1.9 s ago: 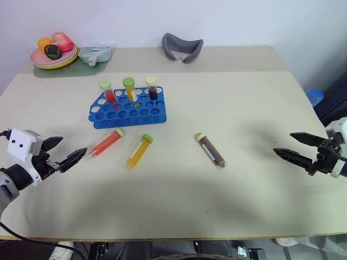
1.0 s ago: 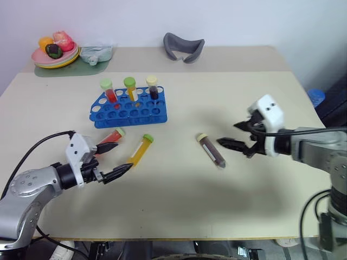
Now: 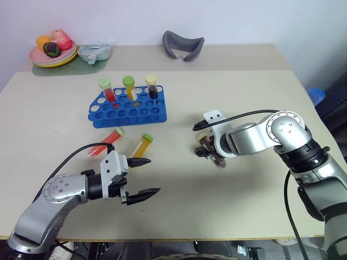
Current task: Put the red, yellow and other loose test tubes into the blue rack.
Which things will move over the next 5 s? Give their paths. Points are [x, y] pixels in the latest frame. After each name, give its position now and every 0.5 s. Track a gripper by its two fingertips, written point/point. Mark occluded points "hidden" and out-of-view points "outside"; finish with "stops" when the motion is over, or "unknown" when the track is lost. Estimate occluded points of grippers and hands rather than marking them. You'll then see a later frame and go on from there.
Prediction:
dark brown test tube with cream cap: [211, 150] [209, 147] [196, 130] [173, 113] [149, 97] [145, 93] stops
left gripper: [152, 161]/[161, 188] [150, 158]/[160, 185] [137, 145]/[152, 169] [119, 131]/[139, 147] [101, 118]/[125, 126] [104, 113]/[128, 121] [106, 116]/[130, 125] [107, 120]/[130, 129] [107, 124]/[129, 132] [107, 125]/[129, 133] [108, 122]/[130, 130]
right gripper: [216, 145]/[197, 153] [212, 142]/[200, 147] [198, 124]/[187, 127] [175, 107]/[164, 110] [153, 90]/[141, 93] [149, 87]/[135, 93] [152, 83]/[131, 94] [150, 82]/[129, 95] [149, 82]/[132, 96] [149, 86]/[137, 95] [151, 89]/[141, 94]

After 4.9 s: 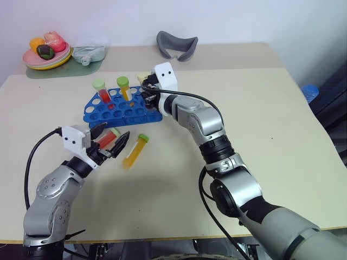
dark brown test tube with cream cap: [147, 93] [147, 95] [147, 96] [150, 96] [151, 97] [152, 101] [154, 105] stops
left gripper: [107, 123]/[130, 131] [110, 119]/[133, 127] [113, 115]/[137, 124] [115, 119]/[138, 128] [113, 123]/[136, 132] [112, 126]/[134, 135] [110, 128]/[132, 138] [117, 132]/[138, 139] [137, 139]/[153, 144] [131, 146]/[144, 151] [129, 149]/[142, 154]
right gripper: [151, 88]/[141, 93] [151, 90]/[139, 96] [152, 92]/[139, 98] [155, 91]/[141, 96] [156, 93]/[142, 97] [158, 91]/[142, 100] [161, 89]/[143, 102] [172, 98]/[157, 117] [187, 122]/[181, 150] [184, 128]/[181, 158] [184, 128]/[179, 158]

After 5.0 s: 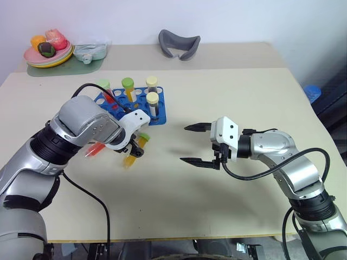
yellow test tube with green cap: [137, 151] [133, 148] [137, 137] [133, 121] [129, 104] [130, 96] [132, 98] [132, 99] [133, 101] [134, 105] [135, 108]
left gripper: [129, 149]/[142, 154] [131, 146]/[138, 151] [135, 135]/[143, 139] [129, 118]/[139, 121] [123, 101]/[136, 102] [123, 93]/[137, 93] [125, 93]/[139, 94] [125, 95]/[139, 95] [126, 98]/[139, 98] [123, 97]/[145, 102] [101, 103]/[127, 114]
right gripper: [184, 128]/[179, 158] [183, 128]/[178, 159] [182, 131]/[178, 161] [184, 129]/[178, 157] [187, 128]/[177, 153] [188, 127]/[176, 151] [188, 127]/[177, 150] [188, 127]/[177, 150] [188, 127]/[176, 150] [187, 127]/[176, 150] [192, 126]/[181, 150]

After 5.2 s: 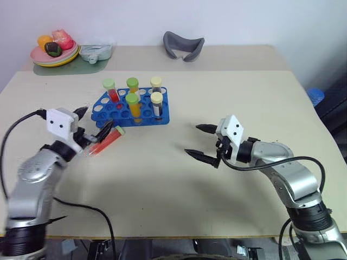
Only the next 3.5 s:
red test tube with pale green cap: [107, 141] [107, 141] [106, 141] [105, 142] [86, 107] [104, 96] [110, 100] [111, 109]
left gripper: [88, 107]/[113, 120] [95, 135]/[112, 142] [101, 138]/[113, 145] [102, 140]/[110, 145] [80, 104]/[95, 108] [97, 95]/[111, 94] [104, 99]/[117, 98] [99, 99]/[126, 105]
right gripper: [195, 126]/[184, 149] [192, 139]/[187, 166] [191, 141]/[185, 167] [190, 142]/[183, 170] [189, 129]/[178, 154] [181, 131]/[172, 157] stops

